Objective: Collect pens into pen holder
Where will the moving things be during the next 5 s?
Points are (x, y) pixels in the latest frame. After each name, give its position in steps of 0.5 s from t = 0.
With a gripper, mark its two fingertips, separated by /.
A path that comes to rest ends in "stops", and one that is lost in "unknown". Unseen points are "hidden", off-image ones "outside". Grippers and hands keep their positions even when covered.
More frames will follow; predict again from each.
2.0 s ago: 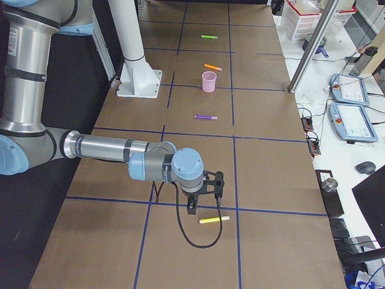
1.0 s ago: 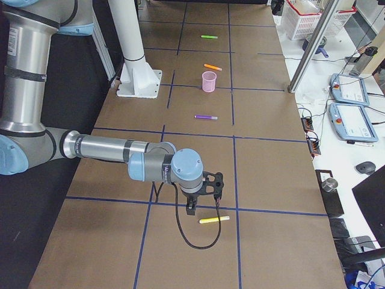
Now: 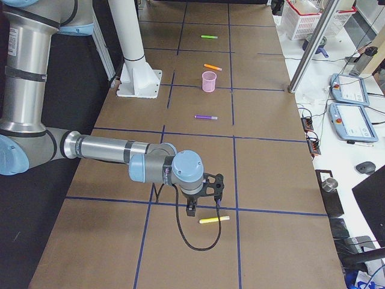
robot's left gripper: outside outside (227, 9)/(223, 14) (227, 20)/(222, 25) (219, 20)/(217, 26) (213, 29)/(211, 36) (212, 34)/(211, 40) (213, 37)/(212, 43) (212, 37)/(211, 42) (213, 34)/(212, 40) (213, 34)/(212, 39)

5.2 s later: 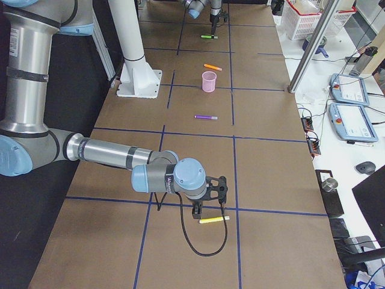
green marker pen: (209, 37) (209, 37) (209, 37) (209, 37) (209, 37) (210, 36) (212, 37) (215, 41) (219, 46) (221, 51) (218, 59)
robot's left gripper: (214, 34)/(213, 39) (215, 34)/(213, 39) (214, 35)/(213, 40) (213, 37)/(212, 41) (212, 37)/(211, 41) (212, 38)/(212, 39) (216, 37)/(216, 38) (232, 37)/(231, 38) (232, 46)/(231, 47) (224, 50)/(222, 50) (219, 60)/(218, 61)

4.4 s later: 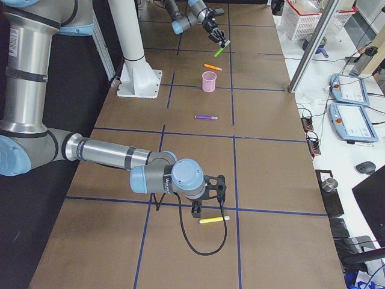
green marker pen: (222, 49) (219, 57) (215, 66) (212, 74) (211, 79) stops
robot's left gripper: (226, 48)/(225, 48) (219, 58)/(218, 59) (218, 65)/(217, 66) (216, 71)/(215, 71) (216, 68)/(208, 72) (222, 61)/(212, 66) (231, 51)/(222, 56) (232, 45)/(224, 50) stops
robot's right gripper: (200, 187)/(199, 210) (200, 187)/(200, 209) (200, 187)/(200, 209) (200, 188)/(200, 210) (200, 188)/(199, 211) (200, 189)/(199, 211) (202, 205)/(204, 227) (212, 207)/(217, 227) (215, 209)/(221, 229) stops

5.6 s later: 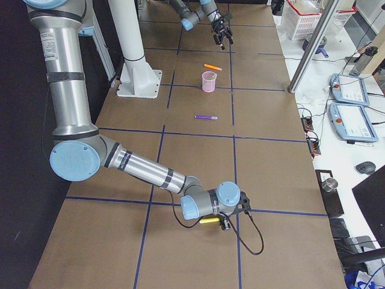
yellow marker pen: (214, 220) (223, 196) (231, 171) (240, 147) (242, 102) (237, 81) (227, 74) (217, 67) (213, 71) (210, 77) (210, 79)
robot's left gripper: (232, 45)/(224, 50) (232, 45)/(224, 50) (231, 47)/(223, 52) (225, 51)/(218, 57) (223, 52)/(216, 58) stops
robot's right gripper: (218, 212)/(222, 224) (219, 215)/(220, 219) (230, 194)/(231, 198) (246, 137)/(248, 140) (248, 86)/(249, 89) (234, 61)/(235, 64) (226, 59)/(227, 61) (219, 62)/(220, 64) (216, 67)/(217, 69) (213, 64)/(217, 70) (213, 59)/(219, 69)

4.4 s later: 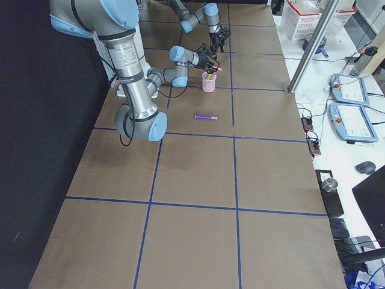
orange marker pen: (213, 67) (213, 67) (213, 67) (213, 67) (213, 67) (213, 67) (213, 67) (213, 67) (216, 63) (221, 55) (226, 48)
robot's left gripper: (222, 54)/(216, 60) (222, 54)/(216, 60) (222, 56)/(216, 62) (222, 60)/(217, 67) (220, 63)/(216, 69) (218, 66)/(214, 72) (218, 67)/(215, 72) (218, 68)/(215, 72) (217, 70)/(216, 71) (222, 62)/(221, 63) (230, 49)/(229, 49)
robot's right gripper: (214, 65)/(217, 70) (212, 60)/(218, 70) (214, 65)/(220, 74) (217, 77)/(221, 87) (218, 80)/(220, 91) (218, 81)/(220, 92) (218, 81)/(220, 92) (218, 80)/(220, 92) (218, 80)/(219, 91) (217, 80)/(218, 92) (216, 85)/(216, 97)

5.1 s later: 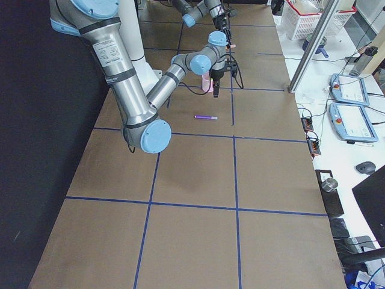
robot's left gripper: (231, 48)/(230, 49) (225, 58)/(224, 58) (221, 63)/(219, 63) (222, 68)/(221, 68) (221, 70)/(218, 70) (221, 67)/(215, 66) (230, 56)/(223, 56) (239, 39)/(233, 40) (241, 35)/(234, 36) stops
robot's right gripper: (216, 86)/(215, 97) (216, 87)/(215, 99) (216, 87)/(215, 99) (216, 88)/(215, 100) (216, 89)/(215, 100) (216, 89)/(215, 101) (214, 96)/(213, 107) (215, 103)/(215, 115) (212, 108)/(212, 119) (211, 111)/(211, 122) (211, 113)/(210, 123)

